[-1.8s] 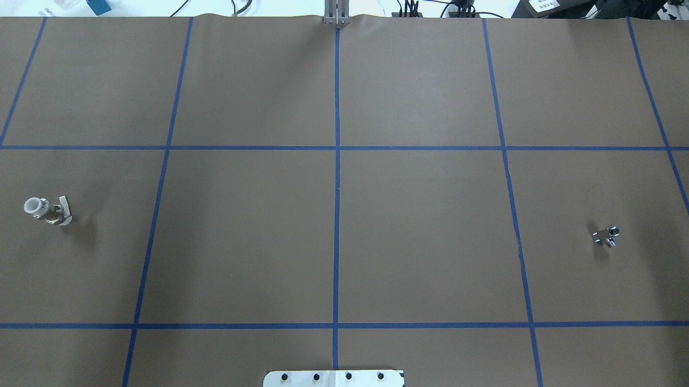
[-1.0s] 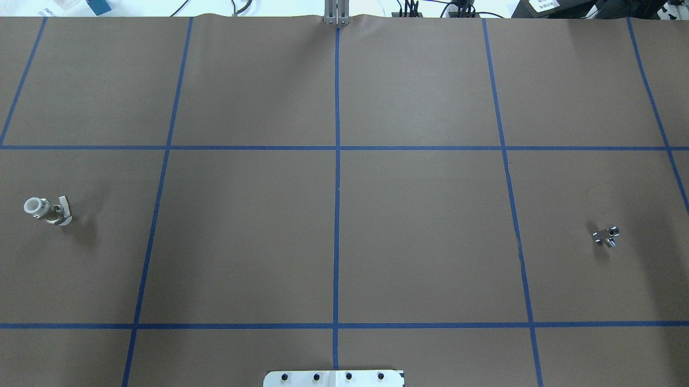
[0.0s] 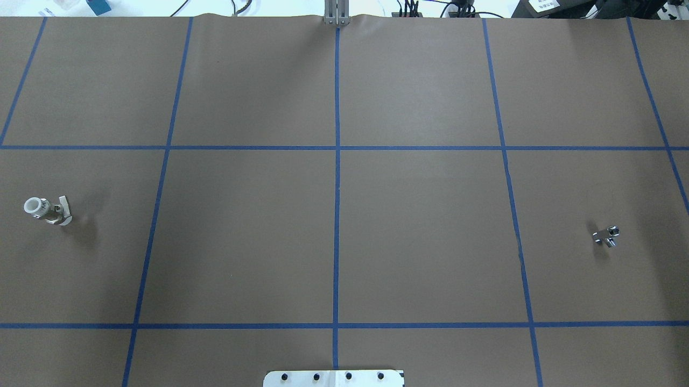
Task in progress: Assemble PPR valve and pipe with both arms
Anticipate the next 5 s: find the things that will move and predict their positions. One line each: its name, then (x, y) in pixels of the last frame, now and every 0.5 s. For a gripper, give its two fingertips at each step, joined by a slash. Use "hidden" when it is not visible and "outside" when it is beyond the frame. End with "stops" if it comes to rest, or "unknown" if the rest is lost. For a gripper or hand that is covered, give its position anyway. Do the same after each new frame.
white PPR valve with handle: (50, 211) (50, 211) (50, 211) (50, 211) (50, 211) (52, 210) (67, 203) (82, 195) (172, 200) (263, 207) (322, 216)
robot's left gripper: outside outside outside/(26, 204) (26, 201)/(57, 218) (34, 201)/(65, 218) (40, 204)/(68, 219) (51, 207)/(65, 215) (70, 195)/(86, 199) (154, 190)/(171, 190) (260, 211)/(281, 208) (316, 217)/(336, 213)

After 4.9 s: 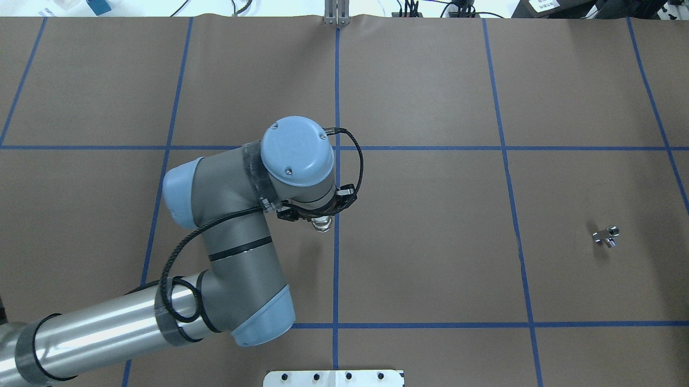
white PPR valve with handle: (320, 216) (332, 214) stops
robot's left gripper: (310, 218)/(331, 214) (329, 215)/(348, 210) (331, 214)/(350, 209) (329, 215)/(349, 210) (326, 214)/(352, 208) (313, 207)/(356, 200) (239, 197)/(288, 201) (89, 154)/(138, 175) outside outside outside
robot's right gripper: outside outside outside outside outside outside outside outside (668, 195)/outside (616, 210)/(657, 205) (591, 223)/(631, 218)

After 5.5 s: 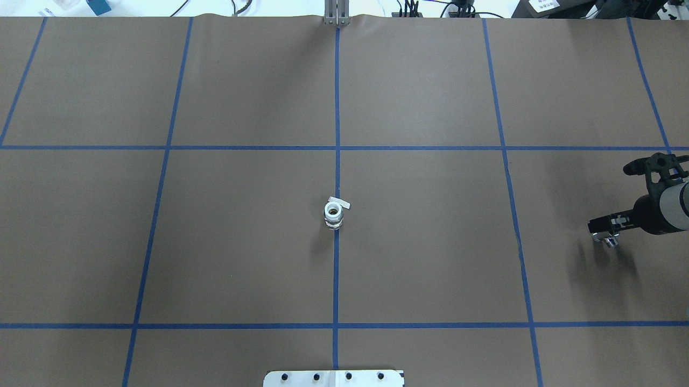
small chrome pipe fitting: (606, 236) (606, 236) (606, 236) (606, 236) (598, 231) (559, 203) (461, 189) (407, 190) (375, 195) (342, 200) (332, 204)
robot's right gripper: (589, 228)/(624, 223) (597, 231)/(617, 228) (596, 232)/(616, 228) (598, 233)/(612, 230) (595, 229)/(605, 228) (554, 198)/(565, 197) (458, 176)/(471, 177) (357, 176)/(371, 179) (320, 182)/(333, 185) (325, 193)/(337, 196) (325, 197)/(338, 201)

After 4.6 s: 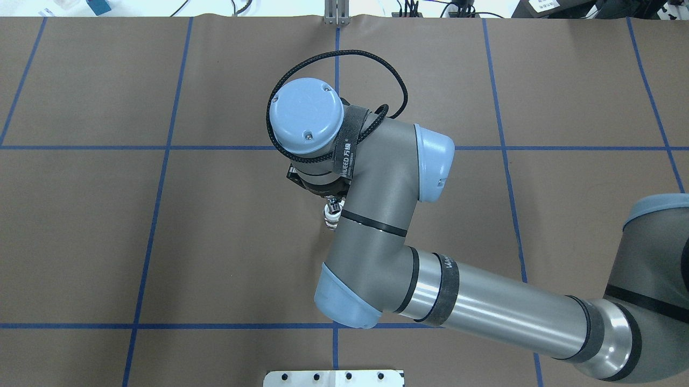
robot's right gripper: (325, 194)/(338, 197) (326, 199)/(339, 202) (325, 200)/(338, 203) (325, 203)/(337, 206) (326, 198)/(338, 202) (328, 198)/(340, 202) (329, 199)/(341, 204) (327, 201)/(339, 206) (327, 206)/(339, 210) stops

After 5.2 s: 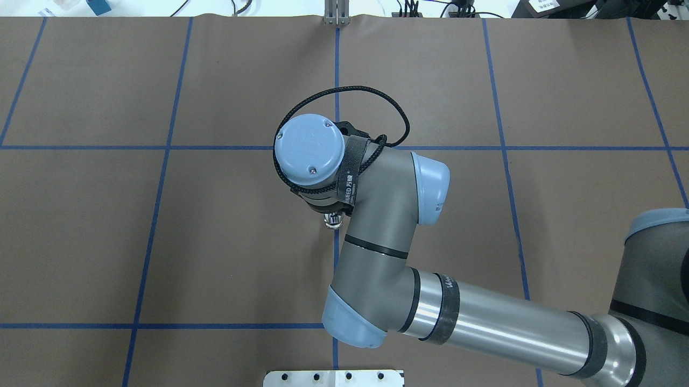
robot's right gripper: (327, 206)/(339, 210) (327, 205)/(339, 209) (327, 202)/(339, 206) (322, 198)/(345, 206) (322, 196)/(346, 204) (315, 181)/(353, 194) (361, 141)/(408, 153) (490, 111)/(541, 111) (619, 127)/(670, 117) outside outside

